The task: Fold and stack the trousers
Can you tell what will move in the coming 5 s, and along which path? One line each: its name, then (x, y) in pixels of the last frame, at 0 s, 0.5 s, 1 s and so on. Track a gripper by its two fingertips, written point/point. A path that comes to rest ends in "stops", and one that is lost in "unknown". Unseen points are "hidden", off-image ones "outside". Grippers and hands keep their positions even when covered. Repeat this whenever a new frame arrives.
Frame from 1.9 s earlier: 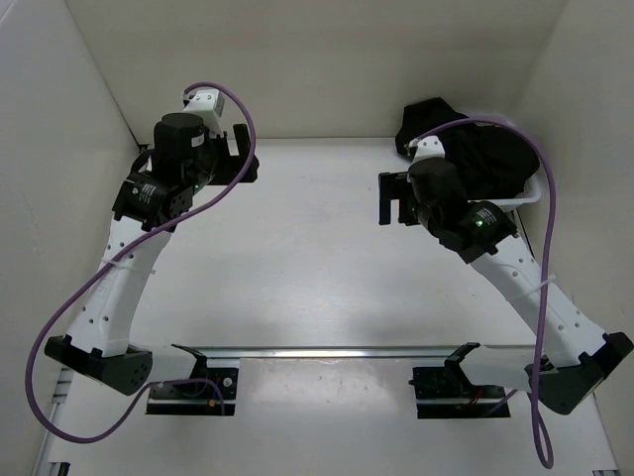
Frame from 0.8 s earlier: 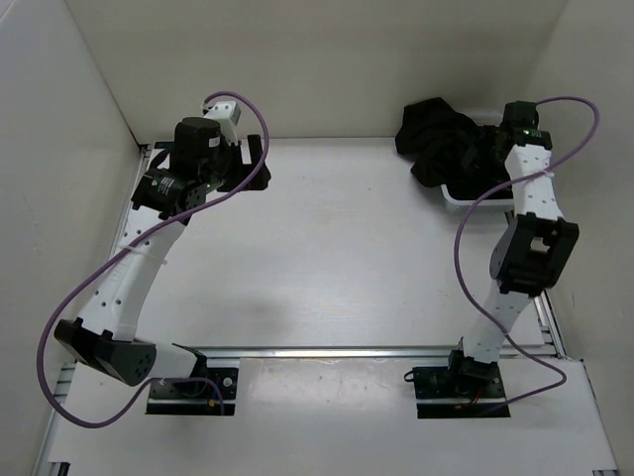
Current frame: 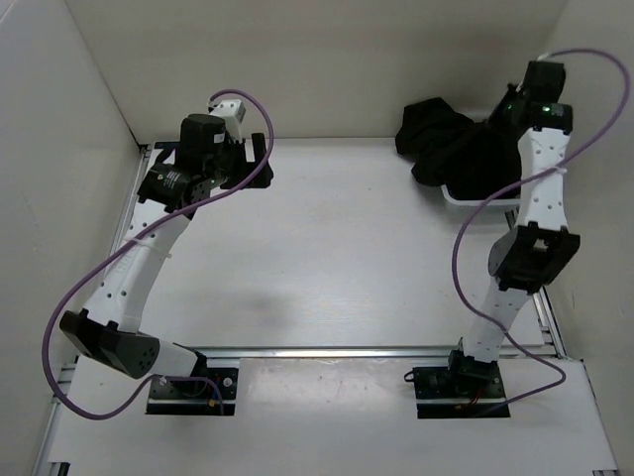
black trousers: (466, 149) (375, 211) (327, 244) (319, 250) (321, 243) (320, 239) (315, 240) (318, 254) (319, 256) (320, 251) (306, 205)
robot's left gripper: (237, 173)/(272, 173) (211, 158)/(249, 153) (194, 174)/(230, 166) (225, 265)/(257, 256) (249, 263)/(249, 263) (220, 120)/(220, 120) (161, 197)/(194, 175) (203, 240)/(211, 236) (199, 288)/(222, 267) (216, 269)/(217, 269) (196, 176)/(196, 176)
robot's right gripper: (489, 124)/(489, 124) (342, 102)/(342, 102) (330, 209)/(361, 202) (389, 244)/(423, 250) (401, 253)/(416, 265) (400, 151)/(400, 151) (424, 183)/(445, 191) (422, 244)/(428, 247) (400, 301)/(421, 319) (401, 305)/(407, 311) (425, 215)/(425, 215)

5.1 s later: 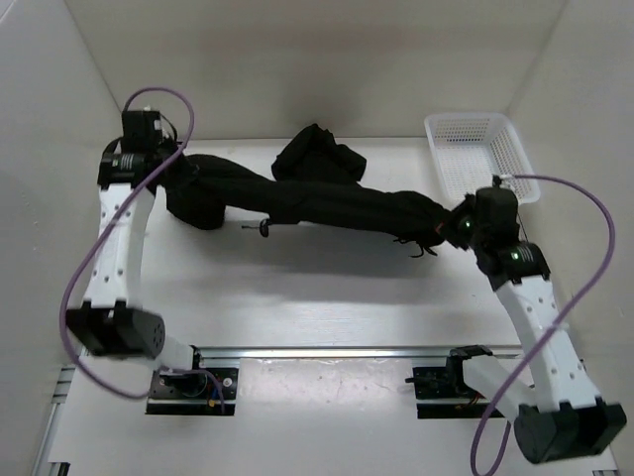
black trousers: (301, 191) (338, 254) (339, 257) (331, 250) (320, 243) (316, 246) (315, 247) (315, 247) (325, 239) (321, 260) (320, 268)
robot's left gripper: (194, 177)/(196, 175) (180, 227)/(180, 227) (191, 259)/(214, 239) (176, 211)/(176, 211) (154, 210)/(181, 189) (170, 253)/(180, 244) (174, 285)/(185, 272) (175, 270)/(175, 270) (150, 239)/(150, 239) (157, 198)/(180, 180) (283, 180)/(312, 178)
robot's right gripper: (436, 222)/(436, 222) (459, 284)/(459, 284) (454, 273)/(454, 273) (453, 272)/(453, 272) (453, 272)/(453, 272) (453, 271)/(453, 271) (453, 272)/(453, 272) (454, 272)/(454, 272) (456, 278)/(457, 278) (479, 263)/(479, 263) (438, 244)/(456, 261)

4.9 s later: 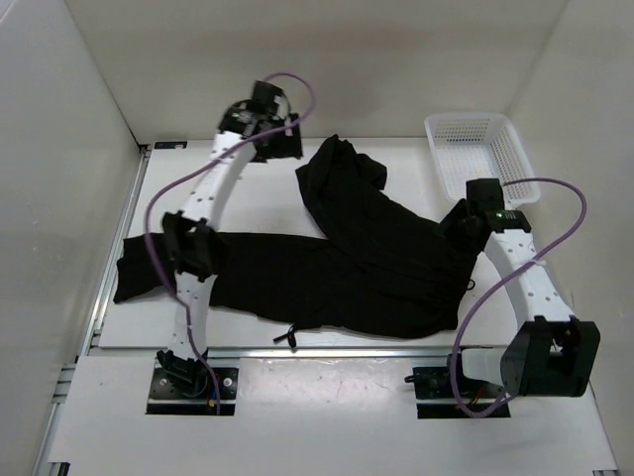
black trousers: (320, 268) (318, 268) (312, 270) (309, 271) (309, 271) (311, 265) (299, 266) (293, 268) (292, 268) (294, 270) (309, 273)
robot's left gripper: (267, 161)/(298, 157) (306, 200)/(309, 200) (273, 234)/(278, 234) (276, 146)/(309, 145) (279, 184)/(297, 185) (271, 149)/(271, 149) (190, 161)/(213, 153) (191, 202)/(201, 196) (185, 226)/(207, 210) stops
robot's right gripper: (437, 238)/(455, 252) (436, 253)/(444, 262) (428, 275)/(428, 275) (434, 251)/(451, 265) (436, 247)/(457, 265) (437, 247)/(458, 264) (436, 249)/(457, 266) (431, 239)/(435, 242) (398, 211)/(414, 224) (412, 226)/(412, 226) (437, 232)/(437, 232)

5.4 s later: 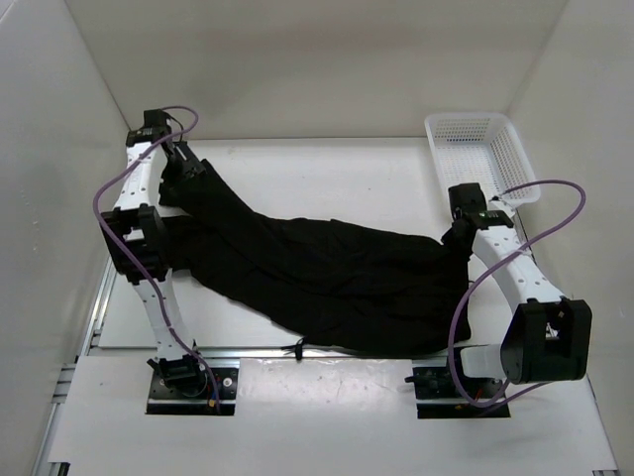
black trousers: (322, 276) (325, 278) (326, 279) (322, 259) (335, 260) (344, 262) (345, 262) (345, 262) (344, 262) (338, 258) (333, 254)
robot's left gripper: (180, 198)/(202, 182) (209, 191)/(228, 181) (222, 199)/(222, 199) (176, 141)/(176, 141) (188, 160)/(201, 152) (189, 160)/(192, 159) (191, 206)/(213, 194) (181, 205)/(200, 194) (197, 249)/(197, 249) (184, 247)/(184, 247) (140, 242)/(147, 234)
robot's right gripper: (456, 250)/(456, 250) (455, 256)/(455, 256) (455, 252)/(455, 252) (471, 239)/(471, 239) (482, 235)/(482, 235) (495, 239)/(495, 239) (482, 228)/(506, 253) (483, 226)/(483, 226) (423, 269)/(423, 269) (408, 245)/(412, 248) (376, 212)/(395, 220)

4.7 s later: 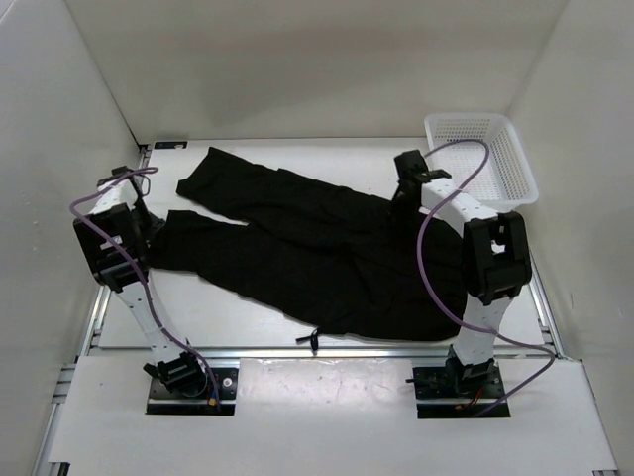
black trousers: (333, 254) (333, 254) (333, 254) (333, 254) (328, 250) (314, 245) (294, 238) stops
robot's left gripper: (162, 248)/(162, 248) (148, 244)/(155, 235) (171, 272)/(180, 261) (171, 260)/(171, 260) (157, 239)/(157, 239) (149, 243)/(149, 243) (138, 248)/(138, 248) (137, 249)/(137, 249) (142, 246)/(142, 246) (143, 239)/(143, 239) (137, 230)/(137, 230)
robot's right gripper: (390, 221)/(395, 223) (419, 236)/(432, 244) (421, 257)/(450, 277) (420, 264)/(437, 277) (411, 281)/(432, 298) (380, 247)/(398, 258) (346, 228)/(364, 234) (375, 212)/(396, 222) (420, 291)/(434, 309) (422, 283)/(422, 284) (449, 276)/(449, 276)

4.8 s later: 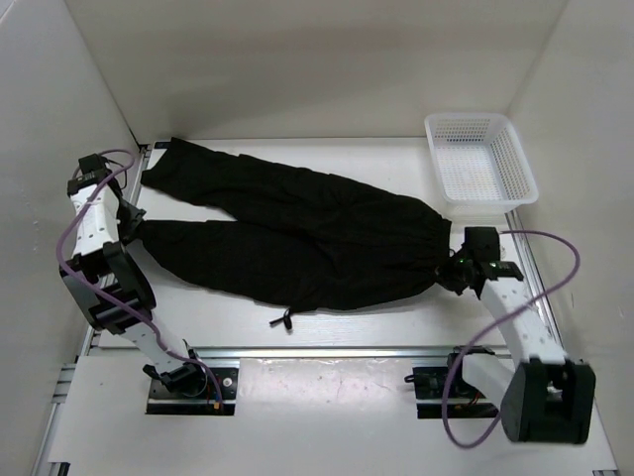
black trousers: (299, 235) (298, 241) (306, 231) (321, 221) (329, 221) (329, 221) (331, 220) (329, 227) (320, 239) (304, 242) (304, 243)
robot's left gripper: (142, 236)/(142, 236) (131, 227)/(131, 227) (148, 165)/(148, 165) (188, 147)/(202, 137) (175, 142)/(184, 137) (185, 191)/(204, 180) (208, 195)/(208, 195) (200, 207)/(200, 207) (182, 234)/(182, 234) (156, 241)/(156, 241) (154, 236)/(154, 236)
robot's right gripper: (435, 277)/(435, 277) (456, 295)/(456, 295) (471, 292)/(471, 292) (478, 262)/(485, 270) (488, 237)/(511, 262) (470, 258)/(470, 258) (456, 266)/(456, 267) (451, 251)/(460, 259) (437, 242)/(459, 259) (431, 243)/(449, 255) (395, 237)/(395, 237)

